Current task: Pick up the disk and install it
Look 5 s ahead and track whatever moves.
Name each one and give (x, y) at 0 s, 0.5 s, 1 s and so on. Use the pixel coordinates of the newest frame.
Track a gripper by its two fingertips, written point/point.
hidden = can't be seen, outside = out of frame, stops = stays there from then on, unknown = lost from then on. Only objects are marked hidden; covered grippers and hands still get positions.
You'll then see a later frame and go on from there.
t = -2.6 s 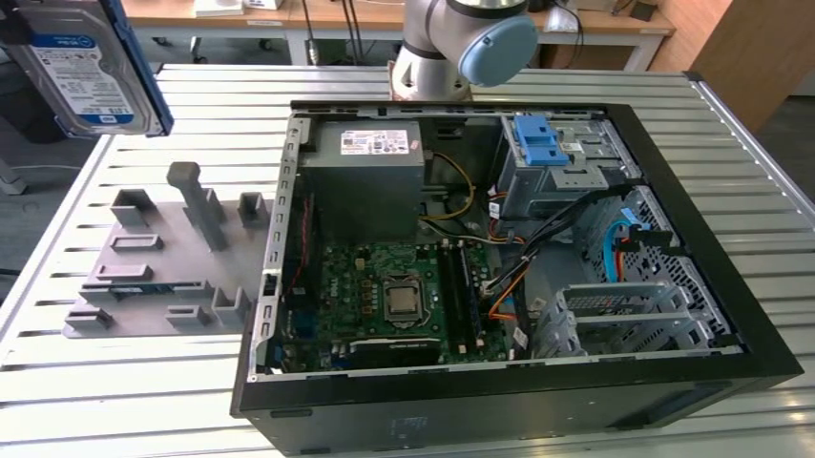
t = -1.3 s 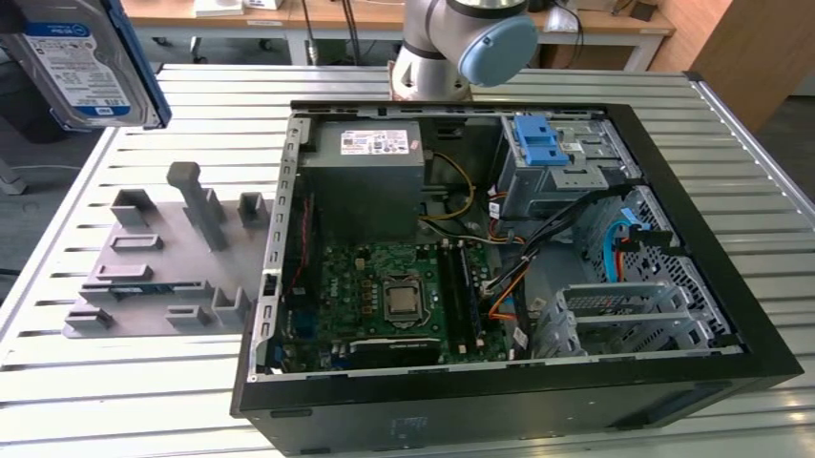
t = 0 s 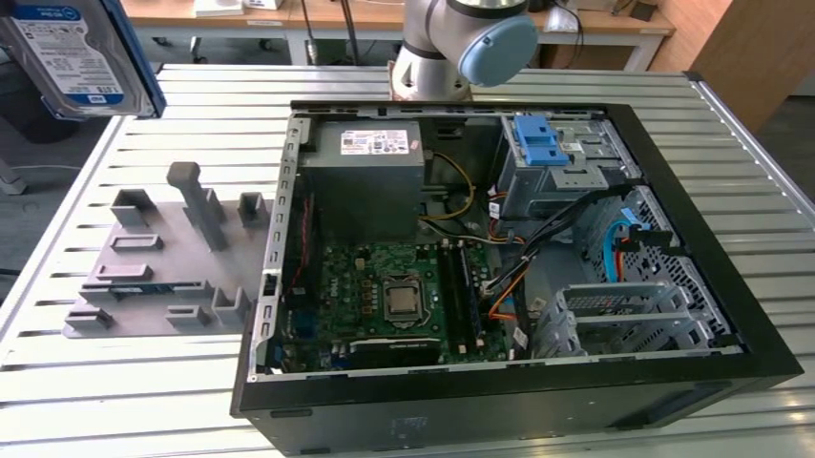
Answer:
hard disk in blue caddy: (73, 45) (71, 42) (70, 40) stops
gripper: (24, 10)/(8, 24) (20, 4)/(4, 18) (18, 0)/(1, 14) (18, 0)/(1, 14) outside/(0, 13) outside outside outside outside outside outside

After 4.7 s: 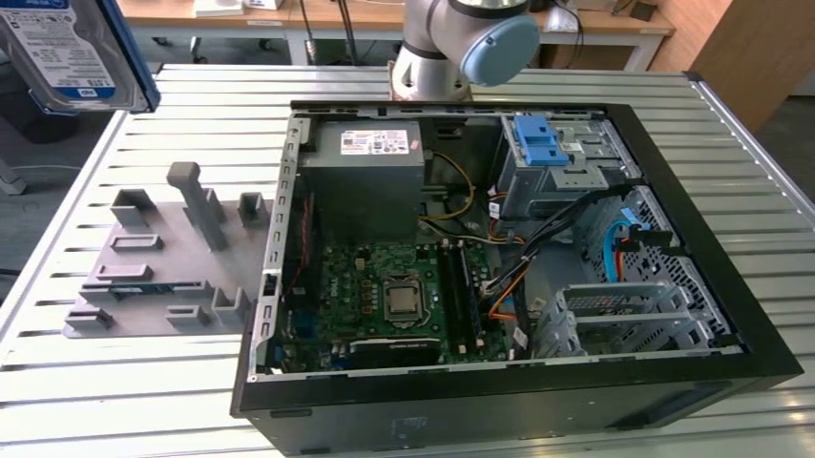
hard disk in blue caddy: (62, 36) (66, 37) (70, 38) (73, 39) (77, 40) (80, 41) (84, 41) (88, 41) (93, 42) (97, 43) (103, 43)
gripper: outside outside outside/(2, 14) (21, 1)/(4, 16) (25, 2)/(8, 16) (30, 2)/(13, 16) (33, 2)/(17, 17) (38, 2)/(22, 17) (43, 3)/(27, 17) (48, 3)/(32, 18) (54, 3)/(38, 18)

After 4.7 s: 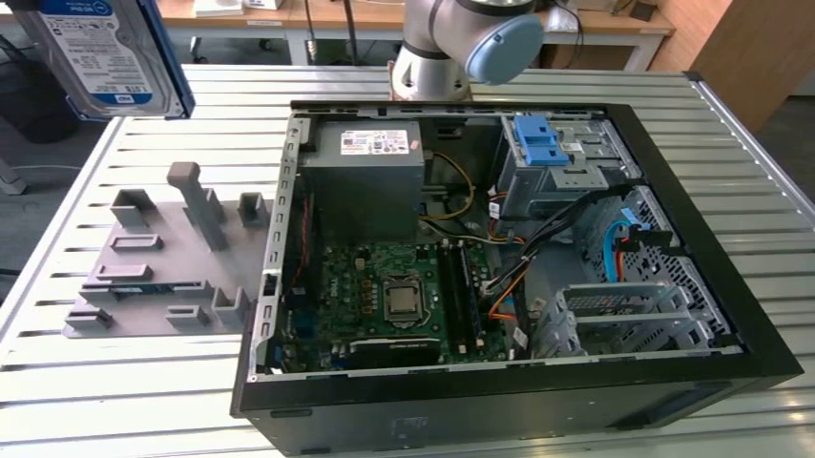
hard disk in blue caddy: (99, 43) (105, 43) (110, 44) (116, 45) (120, 46) (125, 46) (130, 47) (134, 49) (139, 50) (144, 51) (153, 53)
gripper: (50, 3)/(35, 18) (56, 4)/(40, 18) (61, 4)/(45, 18) (66, 4)/(51, 19) (72, 5)/(57, 20) (76, 6)/(62, 21) (82, 8)/(67, 22) (87, 9)/(73, 24) (92, 10)/(78, 25) (97, 11)/(83, 26) (109, 13)/(96, 29)

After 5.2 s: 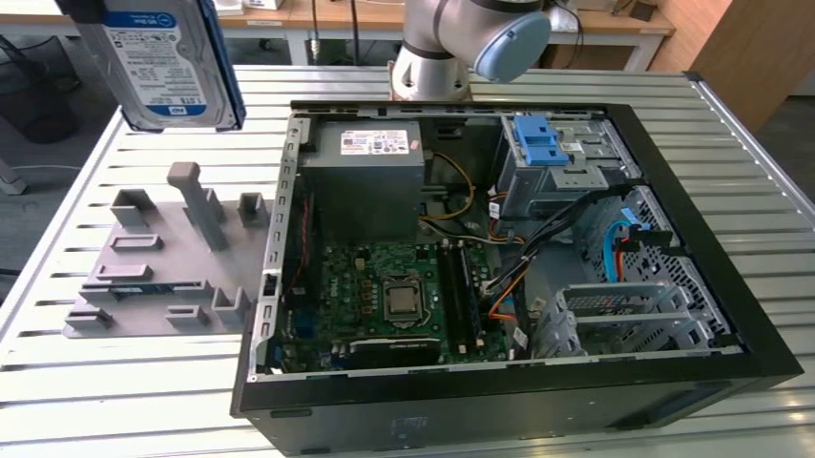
hard disk in blue caddy: (157, 53) (161, 54) (166, 55) (170, 57) (174, 58) (179, 59) (183, 60) (187, 61) (192, 63) (196, 65) (200, 66)
gripper: (111, 14)/(97, 29) (115, 15)/(102, 30) (119, 16)/(106, 31) (123, 17)/(110, 32) (127, 18)/(114, 33) (131, 19)/(119, 35) (135, 20)/(123, 36) (139, 21)/(127, 37) (144, 22)/(132, 39) (148, 24)/(137, 40) (152, 25)/(141, 42)

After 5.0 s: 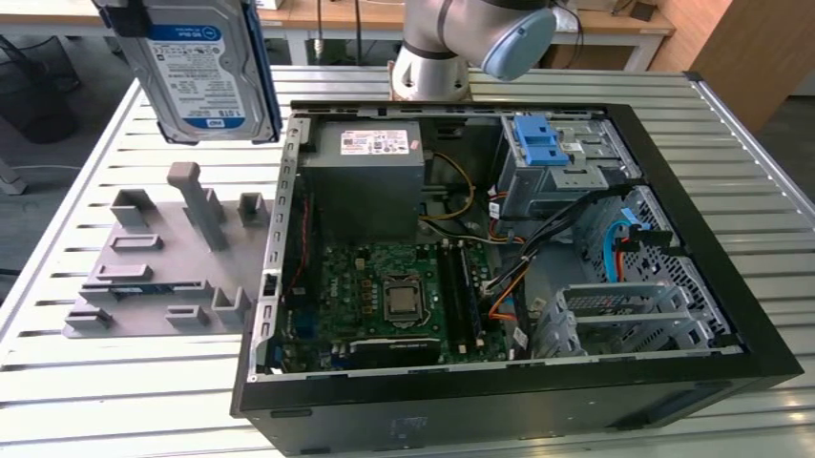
hard disk in blue caddy: (200, 66) (205, 68) (209, 70) (213, 71) (217, 72) (223, 73) (228, 75) (232, 77) (236, 78) (241, 80) (247, 81)
gripper: (152, 25)/(141, 42) (156, 27)/(145, 43) (161, 28)/(150, 45) (165, 30)/(155, 46) (170, 31)/(159, 48) (175, 33)/(164, 50) (179, 34)/(169, 51) (184, 36)/(174, 53) (189, 37)/(179, 55) (194, 39)/(184, 57) (199, 41)/(190, 58)

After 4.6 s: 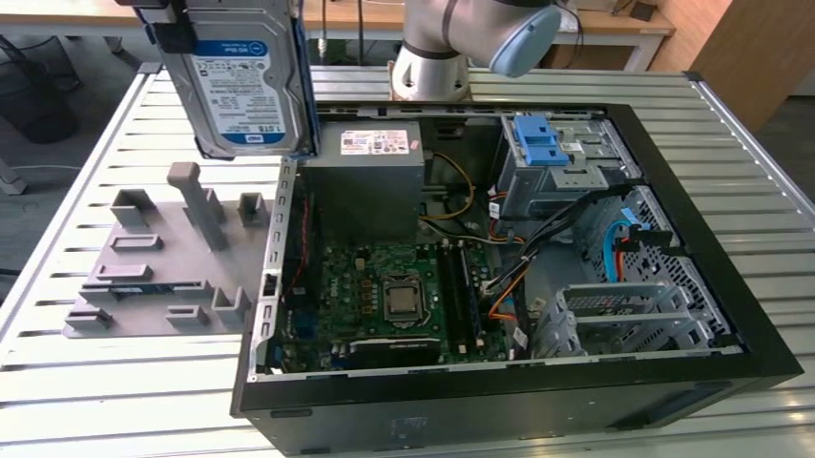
hard disk in blue caddy: (242, 80) (248, 82) (254, 84) (259, 85) (264, 87) (271, 87) (277, 88) (283, 89) (287, 90) (291, 90) (294, 90)
gripper: (195, 39)/(185, 57) (200, 41)/(191, 59) (205, 42)/(196, 60) (210, 44)/(202, 62) (215, 46)/(207, 64) (222, 47)/(214, 65) (231, 48)/(223, 66) (238, 49)/(231, 67) (243, 49)/(236, 68) (247, 49)/(241, 68) (252, 50)/(246, 68)

